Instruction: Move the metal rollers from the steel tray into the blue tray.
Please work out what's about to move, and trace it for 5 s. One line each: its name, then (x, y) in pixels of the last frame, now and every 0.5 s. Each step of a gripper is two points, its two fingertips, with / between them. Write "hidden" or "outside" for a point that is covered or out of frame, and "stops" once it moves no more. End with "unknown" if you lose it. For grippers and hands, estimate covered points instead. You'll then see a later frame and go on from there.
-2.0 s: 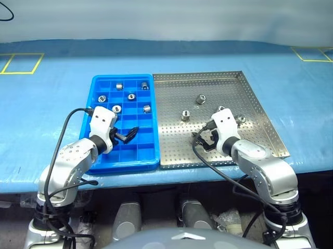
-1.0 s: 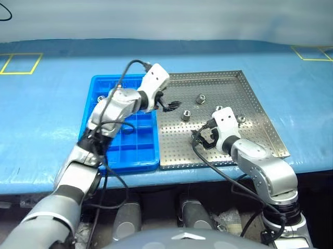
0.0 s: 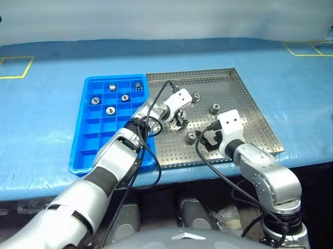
metal roller: (181, 115) (180, 113) (182, 99) (128, 92) (102, 116) (101, 122) (96, 123) (91, 125) (93, 125) (100, 122) (107, 119)
metal roller: (191, 138) (191, 138) (191, 138) (193, 137) hidden (196, 139) (192, 138) (189, 137) (173, 131) (135, 120) (119, 130)
metal roller: hidden hidden hidden (229, 135) (236, 138) (234, 137) hidden (226, 132) (228, 133) (234, 136) (239, 139)
metal roller: (195, 98) (195, 98) (195, 98) (197, 99) (204, 100) (202, 99) (198, 98) (193, 97) (195, 97) (201, 99) (207, 101)
metal roller: (214, 108) (214, 108) (214, 108) (216, 109) (223, 112) (221, 111) (216, 109) (212, 108) (214, 108) (220, 111) (226, 112)
metal roller: hidden hidden hidden (236, 118) (242, 121) (240, 120) (236, 118) (231, 115) (233, 116) (239, 120) (246, 122)
left gripper: (177, 112)/(188, 122) (175, 113)/(183, 119) (177, 99)/(185, 104) (123, 94)/(134, 96) (97, 118)/(108, 118) (120, 112)/(140, 118) (169, 110)/(185, 124) (185, 126)/(196, 138) (169, 127)/(179, 134) (131, 119)/(142, 122) (114, 127)/(129, 129)
right gripper: (195, 131)/(216, 121) (194, 129)/(215, 120) (194, 128)/(214, 119) (175, 127)/(197, 117) (165, 128)/(185, 115) (182, 130)/(203, 119) (201, 136)/(222, 127) (204, 137)/(226, 129) (192, 135)/(213, 125) (163, 131)/(181, 115) (152, 133)/(169, 116)

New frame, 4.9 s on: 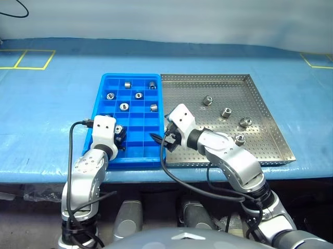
metal roller: (107, 119) hidden (99, 121) (92, 125) (91, 125) (98, 123) (108, 119) (118, 115) (139, 111) hidden hidden
metal roller: (119, 130) hidden (114, 137) (109, 141) (109, 142) (114, 140) (122, 137) (131, 133) hidden hidden hidden
metal roller: (239, 140) (239, 139) hidden (226, 132) (226, 132) (201, 130) (160, 126) (119, 122) (109, 135) (123, 129) (128, 130)
metal roller: (208, 101) (207, 100) (202, 99) (193, 97) (192, 96) (199, 98) (211, 102) (223, 105) (247, 116) (260, 123) (259, 123)
metal roller: (226, 113) (226, 112) (221, 110) (212, 107) (212, 107) (219, 110) (230, 115) (241, 119) (265, 135) (278, 144) (277, 144)
metal roller: (246, 122) (245, 122) hidden (230, 114) (231, 115) (238, 118) (250, 125) (262, 131) (285, 150) (297, 162) (297, 162)
left gripper: (113, 129)/(126, 130) (118, 120)/(139, 125) (145, 114)/(168, 124) (173, 121)/(193, 137) (177, 123)/(195, 141) (153, 124)/(174, 140) (114, 126)/(141, 137) (75, 127)/(107, 133) (61, 135)/(97, 138) (67, 127)/(101, 131) (76, 120)/(109, 126)
right gripper: (150, 133)/(167, 116) (160, 131)/(178, 116) (196, 117)/(218, 111) (220, 124)/(242, 123) (218, 130)/(238, 128) (195, 130)/(208, 127) (155, 128)/(166, 122) (115, 126)/(124, 117) (105, 140)/(115, 131) (116, 134)/(129, 123) (126, 129)/(141, 118)

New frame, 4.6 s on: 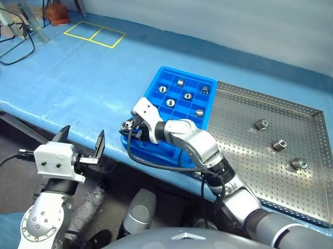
metal roller: hidden hidden hidden (135, 113) (96, 125) (98, 125) (98, 125) (100, 124) (105, 121) (110, 120) (111, 119)
metal roller: hidden hidden hidden (145, 131) (111, 141) (113, 141) (113, 141) (115, 140) (119, 138) (123, 137) (124, 136)
metal roller: (126, 127) (129, 131) (131, 136) (123, 143) (88, 160) (92, 159) (92, 159) (92, 159) hidden hidden hidden
metal roller: (262, 125) (258, 123) (255, 121) (240, 114) (197, 100) (199, 101) (198, 101) (184, 99) (149, 96) (142, 113) (139, 121)
metal roller: (279, 145) (276, 143) (273, 141) (259, 132) hidden hidden hidden hidden (227, 115) (231, 117) (233, 118)
metal roller: (299, 164) (296, 161) (293, 158) (278, 147) hidden hidden (239, 120) (241, 122) (246, 124) (252, 128) (253, 129)
left gripper: (69, 125)/(103, 130) (78, 119)/(110, 125) (86, 113)/(117, 121) (106, 101)/(132, 115) (151, 108)/(173, 122) (158, 116)/(179, 130) (157, 116)/(178, 130) (146, 118)/(169, 130) (121, 121)/(145, 130) (114, 122)/(139, 131) (122, 117)/(147, 126)
right gripper: (119, 132)/(133, 121) (128, 128)/(143, 117) (137, 124)/(153, 114) (167, 98)/(186, 92) (204, 101)/(225, 99) (196, 96)/(215, 96) (191, 100)/(207, 97) (179, 101)/(190, 97) (144, 101)/(154, 94) (136, 116)/(147, 109) (150, 106)/(164, 95)

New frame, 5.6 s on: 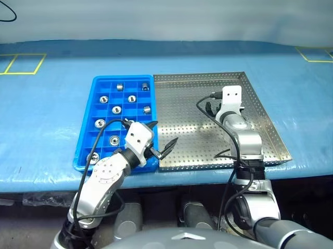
metal roller: (220, 112) (217, 110) (197, 104) (166, 102) (159, 116) (153, 130) (147, 136) hidden hidden hidden (148, 136)
metal roller: hidden (239, 119) (241, 120) (244, 122) (245, 122) (247, 123) (242, 121) (237, 118) (226, 117) (190, 118) (154, 119)
left gripper: (158, 121)/(178, 137) (164, 127)/(183, 144) (150, 124)/(171, 139) (132, 122)/(155, 134) (136, 121)/(158, 134) (139, 120)/(161, 133) (147, 120)/(168, 135) (152, 119)/(173, 135) (152, 120)/(173, 136) (135, 124)/(157, 139) (118, 129)/(142, 142)
right gripper: (208, 103)/(229, 102) (209, 111)/(226, 109) (192, 108)/(203, 103) (166, 101)/(178, 94) (172, 98)/(187, 92) (178, 96)/(197, 90) (206, 95)/(226, 95) (219, 106)/(237, 110) (221, 113)/(233, 119) (185, 118)/(196, 117) (148, 122)/(159, 115)

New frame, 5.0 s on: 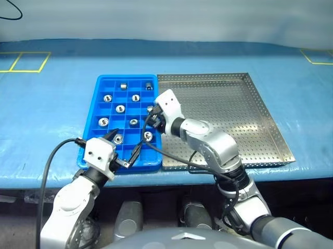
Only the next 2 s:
metal roller: (104, 122) (108, 120) (110, 119) (103, 121) (97, 123)
metal roller: (154, 119) (142, 140) (137, 151) (131, 151) (127, 153)
left gripper: (118, 129)/(142, 142) (116, 129)/(139, 147) (118, 126)/(141, 144) (128, 114)/(151, 127) (128, 108)/(149, 119)
right gripper: (148, 122)/(159, 115) (131, 143)/(147, 133) (128, 150)/(147, 136) (162, 127)/(181, 113) (189, 117)/(212, 106)

